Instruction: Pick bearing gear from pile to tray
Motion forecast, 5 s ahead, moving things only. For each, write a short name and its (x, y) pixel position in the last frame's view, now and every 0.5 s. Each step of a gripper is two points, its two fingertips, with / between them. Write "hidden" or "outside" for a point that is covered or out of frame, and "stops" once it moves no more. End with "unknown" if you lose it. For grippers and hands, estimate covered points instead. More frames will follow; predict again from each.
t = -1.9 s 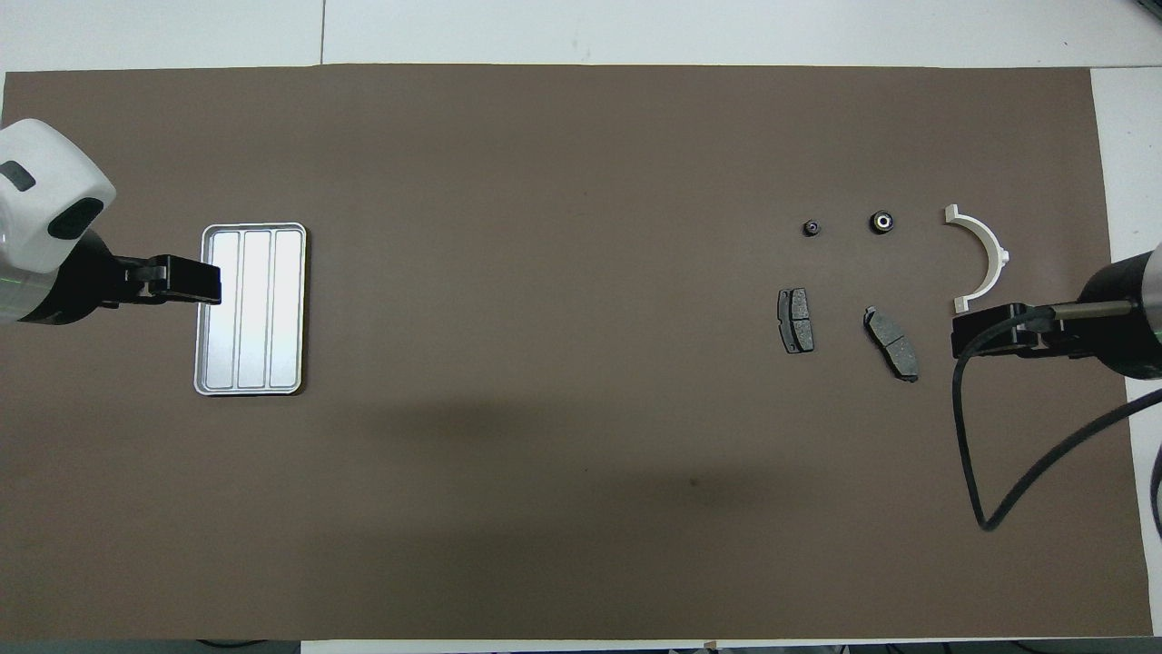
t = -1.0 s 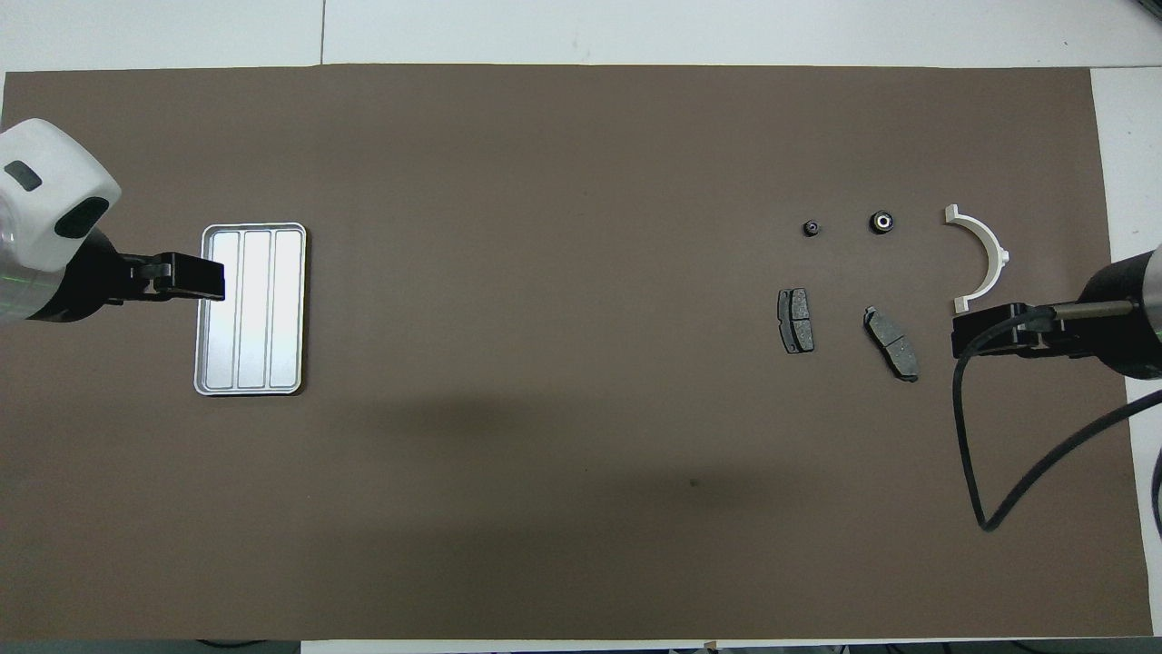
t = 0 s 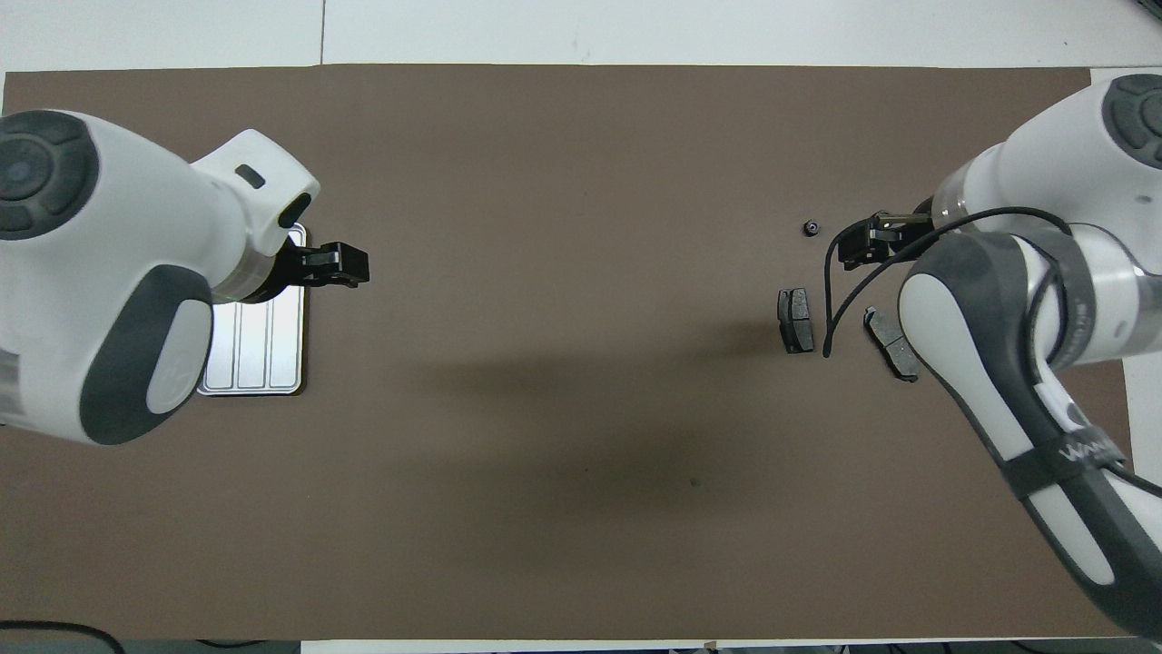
small black bearing gear: (812, 227) hidden hidden hidden hidden hidden hidden hidden hidden hidden (536, 354)
robot's left gripper: (344, 276)/(258, 283) (398, 257)/(316, 265) (397, 256)/(315, 265) (399, 256)/(317, 265) (399, 255)/(318, 264) (406, 250)/(325, 262) (439, 256)/(358, 269) (302, 220)/(217, 229) (309, 221)/(224, 228) (317, 223)/(232, 229) (424, 248)/(345, 255)
robot's right gripper: (931, 267)/(854, 264) (862, 241)/(796, 230) (842, 234)/(783, 220) (823, 226)/(798, 219) (826, 232)/(810, 228) (786, 238)/(767, 233) (608, 301)/(592, 291) (556, 347)/(542, 337) (545, 351)/(532, 342) (574, 352)/(537, 326) (770, 239)/(701, 212)

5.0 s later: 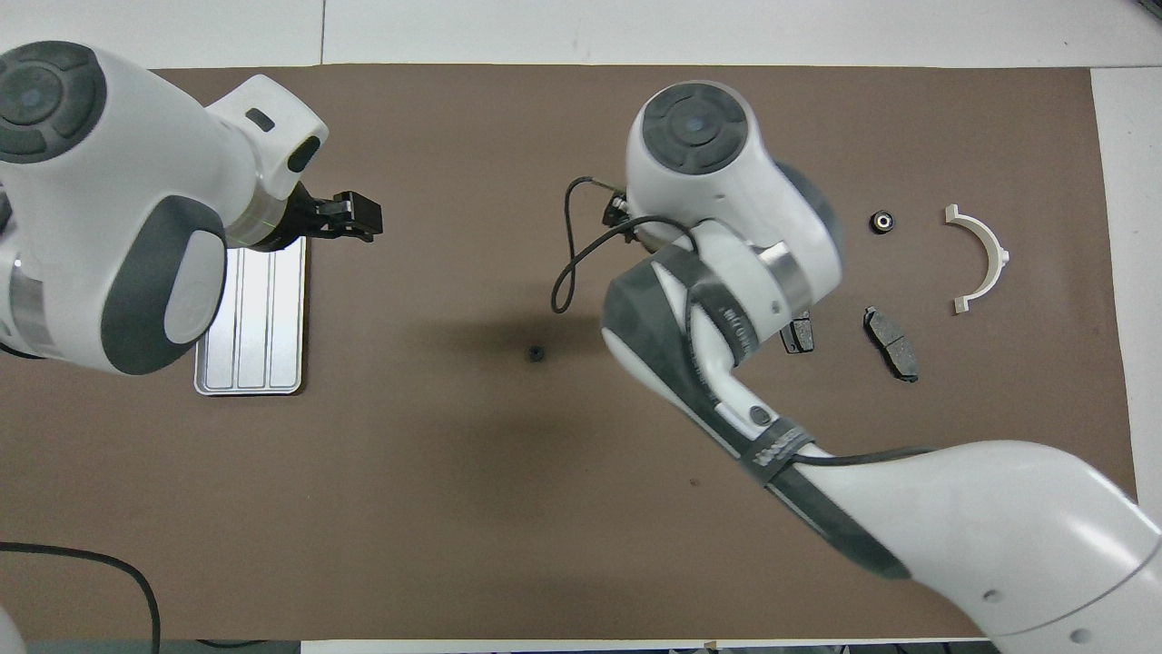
robot's left gripper: (438, 254)/(360, 262) (543, 319)/(475, 327) (553, 324)/(489, 333) (568, 349)/(505, 357) (562, 350)/(504, 357) (536, 337)/(520, 340) (276, 258)/(256, 258) (207, 316)/(188, 315) (230, 345)/(212, 343) (233, 347)/(216, 346) (250, 346)/(233, 344)
robot's right gripper: (787, 232)/(717, 207) (895, 224)/(831, 209) (903, 223)/(842, 211) (904, 224)/(851, 214) (892, 221)/(869, 217) (889, 233)/(864, 230) (831, 238)/(802, 233) (590, 322)/(567, 306) (525, 363)/(507, 348) (526, 355)/(508, 340) (574, 338)/(533, 301)

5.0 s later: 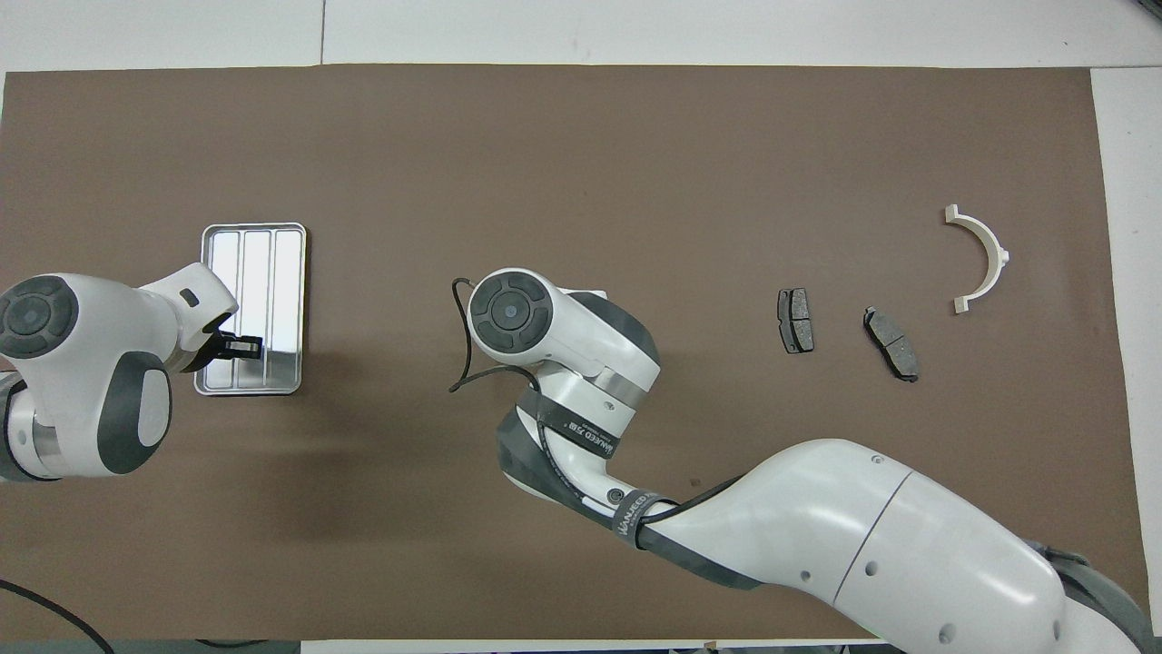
larger black bearing gear: hidden (516, 352) (516, 352) (516, 352) hidden hidden hidden (387, 290) (201, 280) (234, 287) (245, 287)
robot's left gripper: (248, 346)/(231, 344) (255, 345)/(238, 344) (278, 303)/(209, 299) (494, 330)/(427, 337) (532, 344)/(469, 351) (533, 342)/(476, 349) (518, 335)/(495, 339) (393, 272)/(369, 275) (199, 265)/(175, 264) (248, 275)/(226, 273) (255, 276)/(231, 274)
robot's right gripper: (567, 343)/(528, 309) (696, 261)/(635, 221) (836, 217)/(765, 198) (902, 204)/(828, 201) (987, 193)/(906, 192) (1054, 253)/(957, 255) (1077, 317)/(973, 320) (1074, 326)/(971, 329) (1058, 322)/(957, 323) (1060, 311)/(959, 311) (1063, 304)/(962, 305)

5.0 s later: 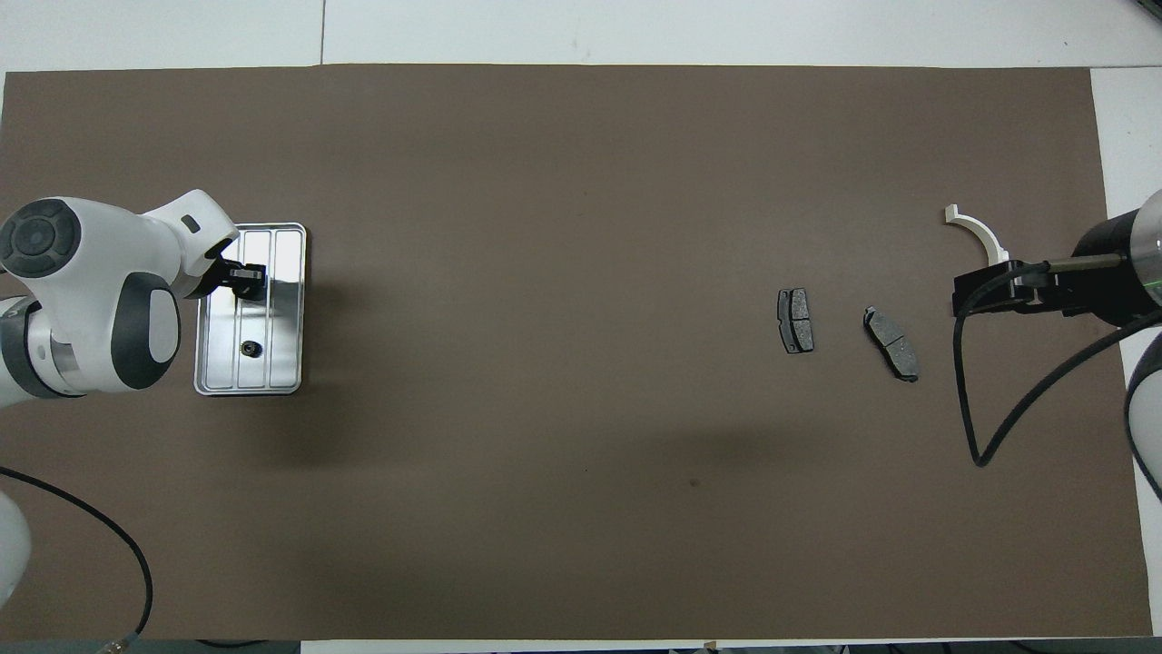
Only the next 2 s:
robot's left gripper: (254, 276)/(231, 274) (275, 274)/(212, 269) (133, 155)/(45, 173) (97, 260)/outside (109, 280)/(3, 294)

